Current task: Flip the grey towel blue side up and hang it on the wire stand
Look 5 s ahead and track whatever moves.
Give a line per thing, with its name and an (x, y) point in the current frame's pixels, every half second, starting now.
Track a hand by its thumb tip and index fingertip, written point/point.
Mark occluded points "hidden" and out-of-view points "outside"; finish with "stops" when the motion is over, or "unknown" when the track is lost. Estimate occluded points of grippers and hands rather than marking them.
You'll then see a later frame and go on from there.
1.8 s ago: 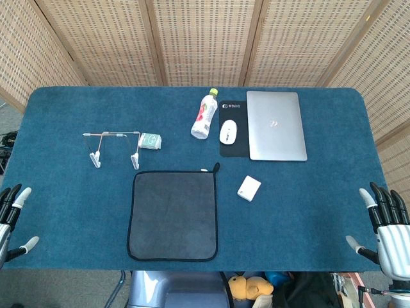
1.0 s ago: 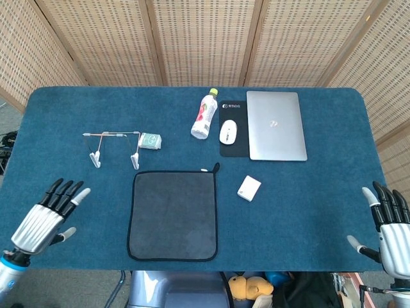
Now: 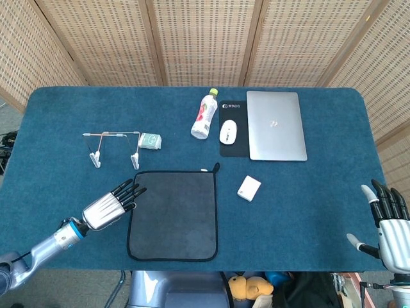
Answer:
grey and blue towel: (173, 216) (173, 216) (173, 216) (173, 216) (175, 216) (179, 215) (185, 215) (191, 215) (195, 214) stops
left robot hand: (124, 215)/(136, 205) (133, 212)/(142, 205) (138, 211)/(145, 206) (141, 211)/(146, 207) (143, 210)/(146, 208) (153, 208)/(157, 206) (175, 206)/(178, 204) (200, 205)/(203, 203) (211, 205)/(215, 202) (190, 210)/(206, 203) (171, 224)/(191, 215)
right robot hand: (348, 235)/(363, 186) (348, 235)/(363, 185) (349, 235)/(364, 185) (350, 235)/(365, 186) (350, 235)/(365, 186) (351, 234)/(367, 185) (354, 230)/(372, 181) (360, 227)/(380, 178) (364, 225)/(386, 176) (362, 228)/(384, 179) (361, 230)/(381, 180)

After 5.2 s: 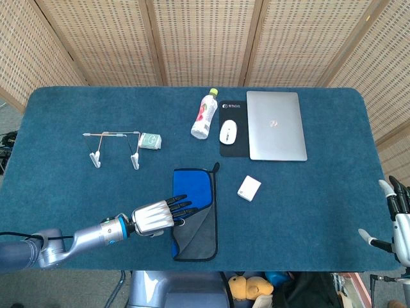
left robot hand: (164, 232)/(183, 223) (174, 228)/(185, 223) (180, 227)/(187, 224) (189, 228)/(194, 225) (206, 237)/(211, 235) (216, 242)/(225, 240) (208, 215)/(231, 199) (197, 189)/(217, 166) (187, 177)/(198, 153) (182, 175)/(190, 152) (181, 176)/(189, 154)

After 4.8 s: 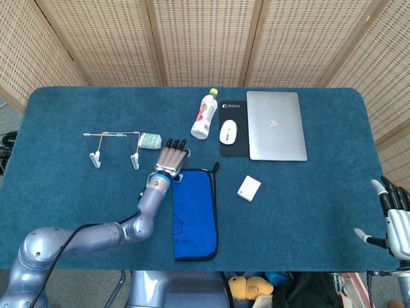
grey and blue towel: (195, 215) (195, 215) (195, 215) (195, 215) (195, 215) (195, 215) (195, 217) (195, 217) (195, 214) (187, 186) (174, 155)
left robot hand: (181, 175)/(190, 153) (181, 177)/(188, 156) (181, 178)/(188, 159) (178, 179)/(183, 162) (179, 179)/(184, 162) (179, 180)/(183, 165) (177, 182)/(179, 175) (177, 182)/(180, 175) (179, 176)/(183, 169) (169, 153)/(171, 146) (154, 129)/(154, 121)

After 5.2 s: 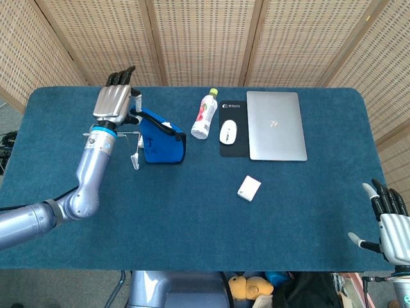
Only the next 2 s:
grey and blue towel: (161, 139) (126, 124) (102, 126) (96, 137) (93, 144)
left robot hand: (140, 118)/(138, 110) (106, 104)/(104, 96) (74, 113)/(70, 104) (64, 132)/(57, 126) (58, 152)/(51, 147)
right robot hand: (350, 234)/(363, 184) (347, 235)/(359, 186) (344, 238)/(357, 188) stops

